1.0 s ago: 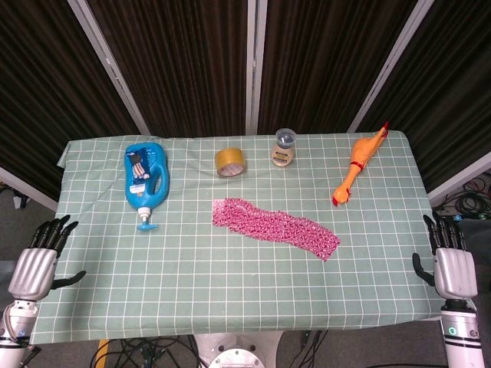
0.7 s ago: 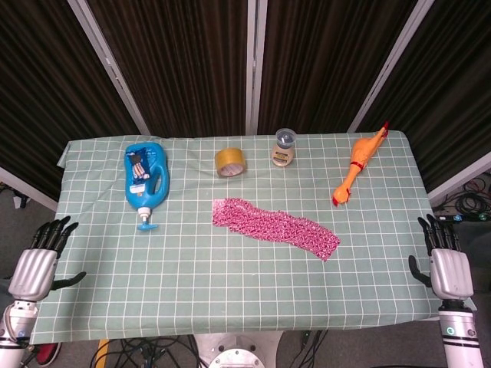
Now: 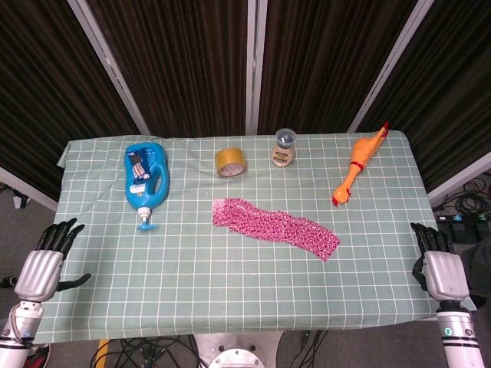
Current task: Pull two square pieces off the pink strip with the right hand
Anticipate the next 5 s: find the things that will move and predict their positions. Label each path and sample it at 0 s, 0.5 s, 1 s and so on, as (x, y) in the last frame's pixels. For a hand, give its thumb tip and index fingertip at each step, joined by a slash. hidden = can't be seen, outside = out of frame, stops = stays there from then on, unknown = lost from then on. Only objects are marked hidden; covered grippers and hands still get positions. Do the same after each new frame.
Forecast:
pink patterned card: (326, 245) (326, 245) (326, 245) (326, 245) (320, 258) (308, 273) (305, 282) stops
pink patterned card: (321, 243) (321, 243) (321, 243) (321, 243) (317, 247) (316, 247) (316, 248) (316, 248) (318, 248) (338, 259) (352, 265)
left robot hand: (91, 275)/(84, 225) (91, 277)/(84, 227) (85, 276)/(78, 227) (84, 276)/(77, 227) (85, 276)/(78, 227) (81, 276)/(74, 226) stops
right robot hand: (415, 272)/(411, 224) (389, 278)/(379, 235) (357, 274)/(344, 241) (343, 271)/(331, 240) (339, 283)/(325, 251) (330, 296)/(313, 266) (329, 291)/(312, 263) (331, 271)/(318, 243) (331, 271)/(319, 243) (352, 283)/(339, 255) (377, 283)/(372, 250)

